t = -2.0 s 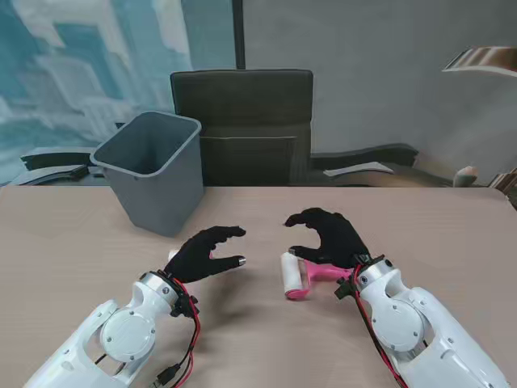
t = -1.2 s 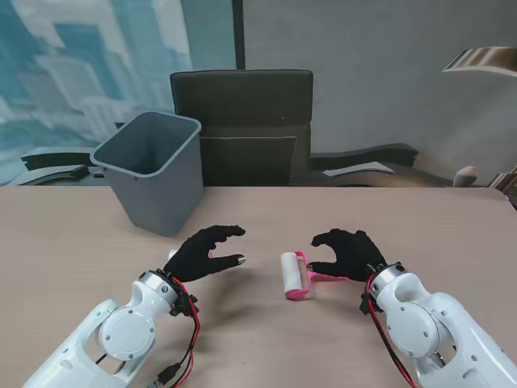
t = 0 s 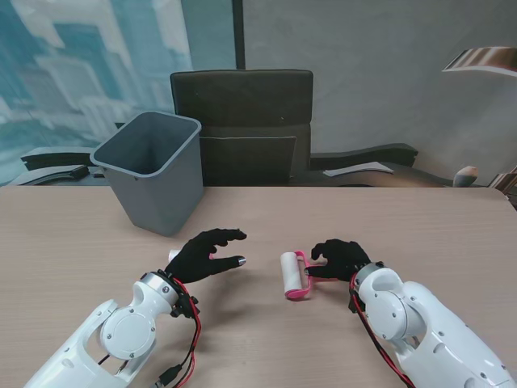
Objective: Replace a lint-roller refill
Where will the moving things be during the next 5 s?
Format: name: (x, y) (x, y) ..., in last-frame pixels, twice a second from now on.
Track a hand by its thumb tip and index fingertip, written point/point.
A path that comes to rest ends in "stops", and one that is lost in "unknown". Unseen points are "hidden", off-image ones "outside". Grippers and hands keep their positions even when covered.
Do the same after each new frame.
pink lint-roller handle: (317, 274) (317, 274) (315, 276) (319, 282) (324, 283) (323, 273) (318, 260) (300, 255) (284, 262) (280, 263) (278, 262)
white lint roll with pink ends: (292, 274) (292, 273) (290, 272) (296, 278) (301, 279) (300, 273) (297, 261) (279, 254) (263, 262) (257, 264) (257, 266)
left black-gloved robot hand: (245, 260)/(246, 236) (245, 261)/(247, 237) (246, 262)/(247, 238) (246, 263)/(247, 238) (246, 263)/(247, 238) (246, 263)/(247, 238) (249, 263)/(249, 239) (258, 264)/(255, 242) (267, 266)/(259, 246) (268, 265)/(259, 248) (270, 270)/(256, 249)
right black-gloved robot hand: (305, 271)/(313, 258) (303, 269)/(313, 261) (301, 269)/(311, 261) (307, 277)/(308, 257) (311, 275)/(306, 254) (306, 264)/(299, 246) (300, 253)/(294, 232) (286, 248)/(279, 224) (271, 254)/(263, 230) (266, 254)/(258, 230) (266, 248)/(256, 226)

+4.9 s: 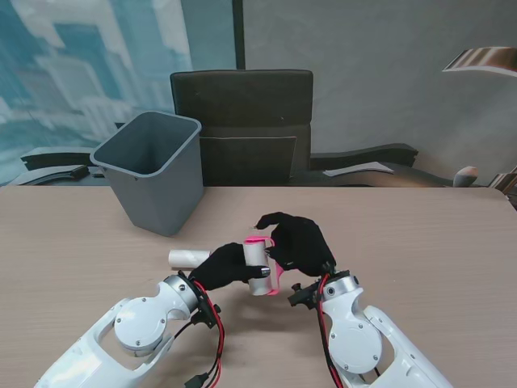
pink lint-roller handle: (279, 264) (272, 258) (263, 257) (263, 259) (271, 262) (275, 264) (276, 264) (280, 264) (284, 262) (288, 261) (305, 266)
white lint roll with pink ends: (258, 267) (256, 263) (259, 266) (262, 272) (265, 277) (263, 277) (263, 276) (264, 274) (263, 270) (261, 267) (249, 255)
left black-gloved robot hand: (270, 271)/(257, 250) (270, 270)/(255, 246) (273, 275)/(256, 248) (275, 283)/(259, 252) (277, 288)/(260, 254) (275, 288)/(258, 254) (276, 286)/(258, 252) (277, 285)/(258, 251) (277, 283)/(258, 246) (276, 283)/(258, 244) (264, 273)/(253, 238)
right black-gloved robot hand: (266, 251)/(256, 227) (266, 241)/(256, 224) (270, 245)/(261, 222) (273, 245)/(261, 219) (272, 250)/(250, 227) (269, 250)/(249, 233) (269, 248)/(250, 234) (270, 245)/(259, 238) (270, 248)/(268, 238) (270, 251)/(274, 238) (270, 259)/(282, 241)

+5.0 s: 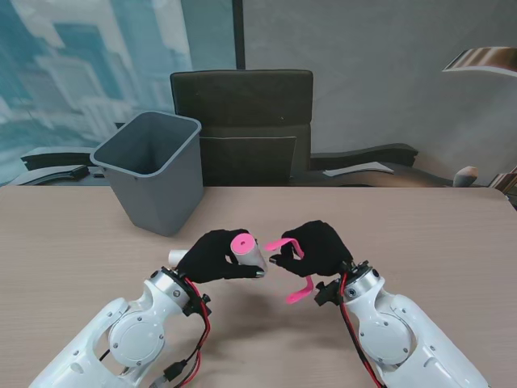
white lint roll with pink ends: (249, 255) (208, 217) (164, 158) (149, 132) hidden hidden hidden hidden hidden hidden hidden
left black-gloved robot hand: (264, 273)/(253, 238) (223, 237)/(216, 201) (176, 176)/(168, 140) (159, 148)/(159, 114) (151, 149)/(148, 99) (174, 205)/(174, 156) (197, 292)/(201, 255) (195, 276)/(198, 241) (193, 271)/(197, 242) (196, 273)/(197, 246) (200, 280)/(198, 250)
right black-gloved robot hand: (270, 259)/(282, 241) (278, 251)/(291, 234) (279, 250)/(291, 234) (276, 251)/(289, 235) (277, 251)/(289, 236) (278, 252)/(290, 236) stops

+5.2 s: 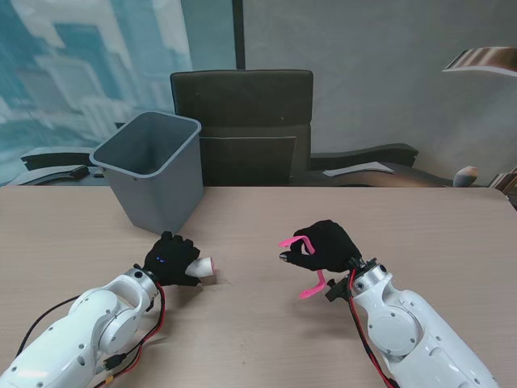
pink lint-roller handle: (316, 264) (318, 255) (307, 251) (305, 250) (307, 247) (309, 248) (308, 250) (307, 249) (304, 248) (301, 247) (298, 247)
white lint roll with pink ends: (193, 268) (227, 246) (259, 232) (269, 239) (275, 247) (280, 252) (280, 255) (278, 255) (277, 253) stops
left black-gloved robot hand: (201, 283)/(199, 251) (239, 261)/(225, 233) (274, 239)/(255, 216) (284, 244)/(260, 222) (289, 250)/(264, 229) (293, 255)/(268, 233) (294, 259)/(269, 235) stops
right black-gloved robot hand: (280, 256)/(293, 238) (284, 237)/(298, 224) (282, 221)/(291, 220) (281, 221)/(291, 220) (283, 219)/(292, 218) (284, 222)/(293, 219) (279, 227)/(293, 220) (275, 231)/(293, 220) (276, 227)/(291, 220) (278, 225)/(290, 219) (278, 222)/(288, 219)

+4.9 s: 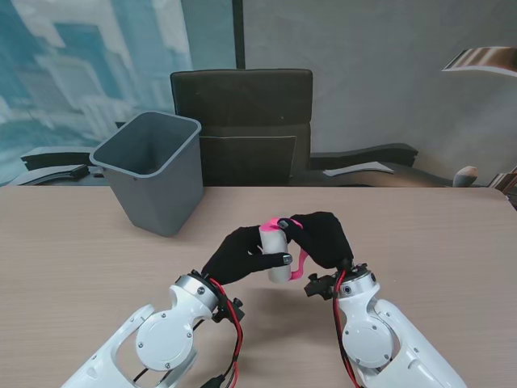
pink lint-roller handle: (299, 247) (294, 247) (284, 248) (281, 255) (282, 260) (282, 262) (281, 263) (281, 263) (276, 248) (281, 249) (287, 247)
white lint roll with pink ends: (275, 252) (272, 252) (260, 251) (257, 252) (257, 252) (258, 253) (257, 252) (256, 252) (253, 243) (258, 242) (261, 244)
left black-gloved robot hand: (292, 259)/(270, 231) (288, 259)/(267, 230) (275, 260)/(257, 230) (267, 272)/(256, 233) (268, 271)/(256, 232) (269, 272)/(257, 233) (268, 271)/(256, 232) (267, 270)/(256, 231) (264, 260)/(250, 223) (269, 259)/(253, 221) (275, 258)/(258, 222)
right black-gloved robot hand: (279, 222)/(288, 219) (277, 221)/(287, 219) (279, 220)/(275, 217) (276, 234)/(275, 221) (276, 242)/(273, 227) (274, 247)/(270, 231) (276, 247)/(273, 230) (279, 248)/(276, 229) (292, 268)/(288, 244) (280, 265)/(272, 224) (290, 256)/(279, 221)

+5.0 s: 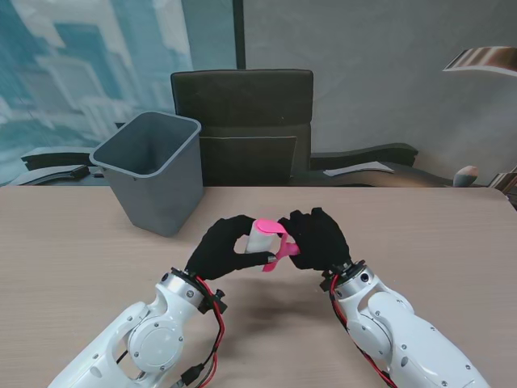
pink lint-roller handle: (287, 247) (289, 246) (303, 244) (311, 266) (315, 276) (336, 273) (362, 268) (351, 271) (320, 278) (348, 272) (360, 272)
white lint roll with pink ends: (261, 244) (260, 245) (276, 242) (290, 271) (297, 283) (319, 280) (346, 275) (336, 279) (306, 288) (334, 279) (345, 278)
left black-gloved robot hand: (275, 258)/(258, 222) (275, 258)/(257, 222) (268, 256)/(265, 224) (255, 262)/(258, 232) (249, 262)/(252, 232) (245, 261)/(247, 231) (240, 259)/(242, 231) (242, 260)/(243, 231) stops
right black-gloved robot hand: (290, 256)/(279, 221) (292, 255)/(284, 228) (306, 252)/(300, 231) (316, 277)/(310, 256) (324, 284)/(316, 264) (347, 279)/(337, 260) (375, 274)/(365, 256) (365, 278)/(353, 259) (332, 283)/(321, 264) (361, 278)/(350, 258) (373, 279)/(363, 259)

